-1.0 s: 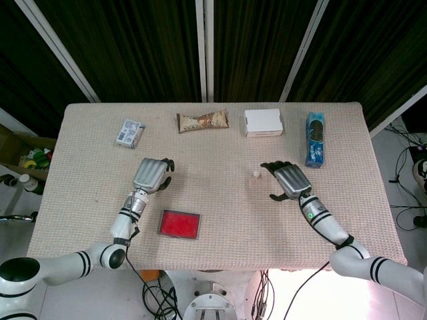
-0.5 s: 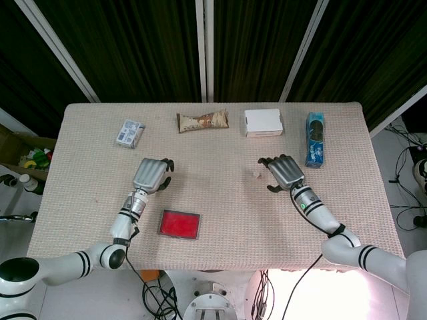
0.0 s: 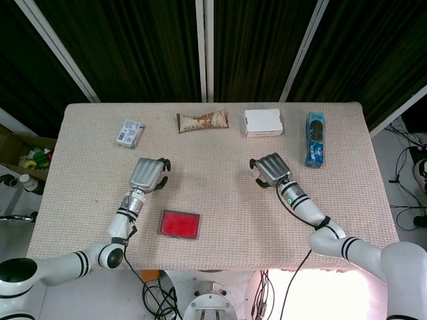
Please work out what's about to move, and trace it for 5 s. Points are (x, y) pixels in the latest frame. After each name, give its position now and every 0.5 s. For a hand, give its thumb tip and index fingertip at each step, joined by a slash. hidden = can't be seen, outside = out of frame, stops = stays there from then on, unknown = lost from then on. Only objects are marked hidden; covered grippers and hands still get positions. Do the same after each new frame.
clear glass test tube: (169, 173) (169, 173) (169, 173) (173, 174) (185, 175) (193, 177) (197, 178) (196, 179) (195, 178) (195, 177) (185, 175)
small white stopper: (256, 174) (256, 174) (256, 174) (254, 168) (244, 162) (230, 165) (225, 167) (222, 168) (220, 168) (221, 169) (212, 173)
left robot hand: (167, 177)/(169, 170) (167, 177)/(169, 171) (167, 177)/(169, 171) (172, 178)/(174, 171) (188, 179)/(189, 172) (197, 180)/(199, 173) (201, 181)/(202, 174) (202, 181)/(204, 174) (202, 181)/(204, 174) (200, 181)/(202, 174) (189, 179)/(191, 172)
right robot hand: (257, 179)/(252, 168) (258, 179)/(253, 169) (256, 178)/(254, 170) (254, 173)/(252, 165) (244, 167)/(242, 158) (231, 169)/(228, 160) (226, 172)/(222, 163) (222, 172)/(219, 164) (221, 174)/(217, 163) (224, 179)/(216, 156) (245, 177)/(237, 148)

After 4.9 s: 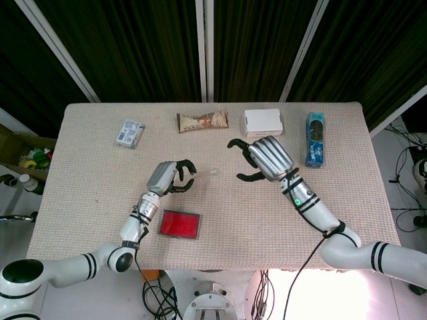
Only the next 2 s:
clear glass test tube: (187, 175) (177, 175) stops
small white stopper: (214, 171) (205, 179) (207, 175) stops
left robot hand: (193, 180)/(195, 173) (175, 177)/(177, 170) (176, 176)/(181, 167) (121, 188)/(119, 169) (65, 201)/(58, 170)
right robot hand: (237, 175)/(228, 147) (276, 181)/(272, 151) (288, 187)/(286, 157) (318, 202)/(324, 166) (349, 216)/(363, 174)

